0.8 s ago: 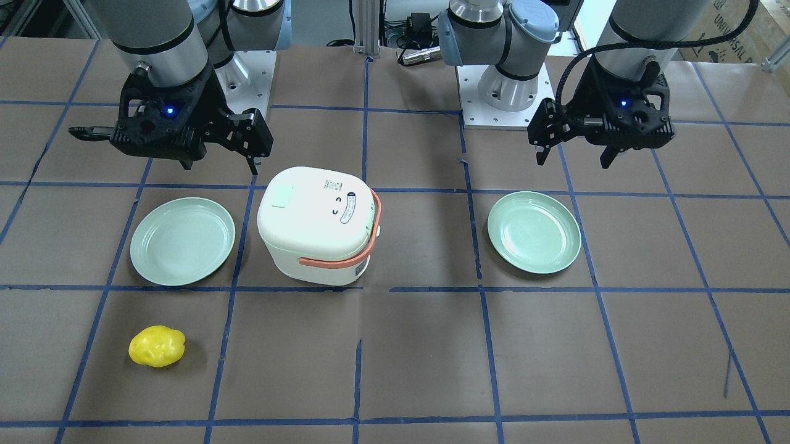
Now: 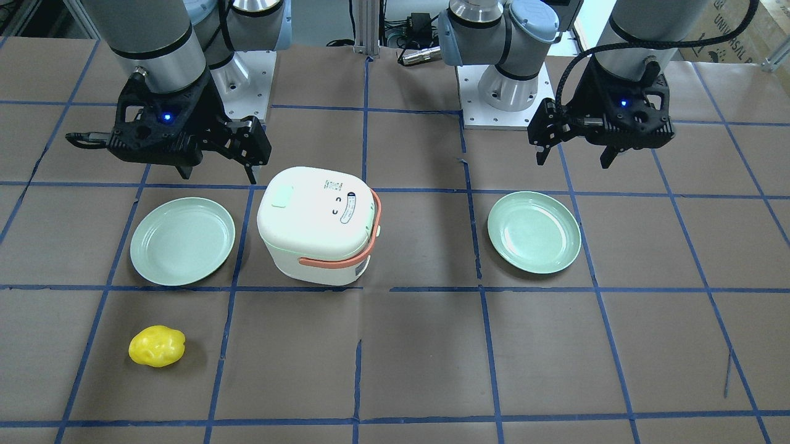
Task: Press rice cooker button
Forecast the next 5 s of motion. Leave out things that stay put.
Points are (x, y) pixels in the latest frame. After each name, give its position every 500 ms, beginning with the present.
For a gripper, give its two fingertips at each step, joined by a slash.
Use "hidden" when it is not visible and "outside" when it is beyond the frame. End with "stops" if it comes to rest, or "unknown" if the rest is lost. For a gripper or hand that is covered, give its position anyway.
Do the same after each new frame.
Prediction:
robot's right gripper: (253, 178)/(191, 174) (257, 181)/(196, 176) (261, 186)/(202, 180) (261, 189)/(201, 183) (261, 189)/(201, 183) (262, 188)/(203, 182) (275, 187)/(248, 184) (274, 182)/(272, 182) (276, 183)/(274, 183) (277, 186)/(274, 186) (280, 196)/(276, 196)

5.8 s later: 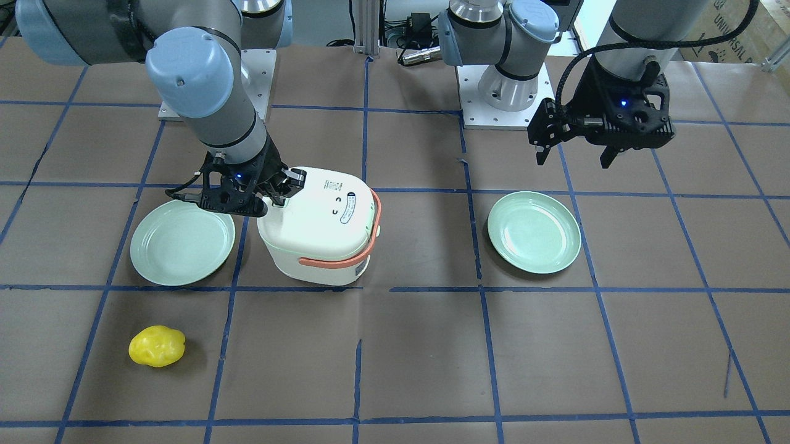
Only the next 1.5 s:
white rice cooker lid: (316, 210) (321, 201) (328, 190) (351, 186)
robot's right gripper: (280, 199)/(277, 198) (281, 199)/(276, 199) (272, 179)/(254, 178) (240, 174)/(179, 171)

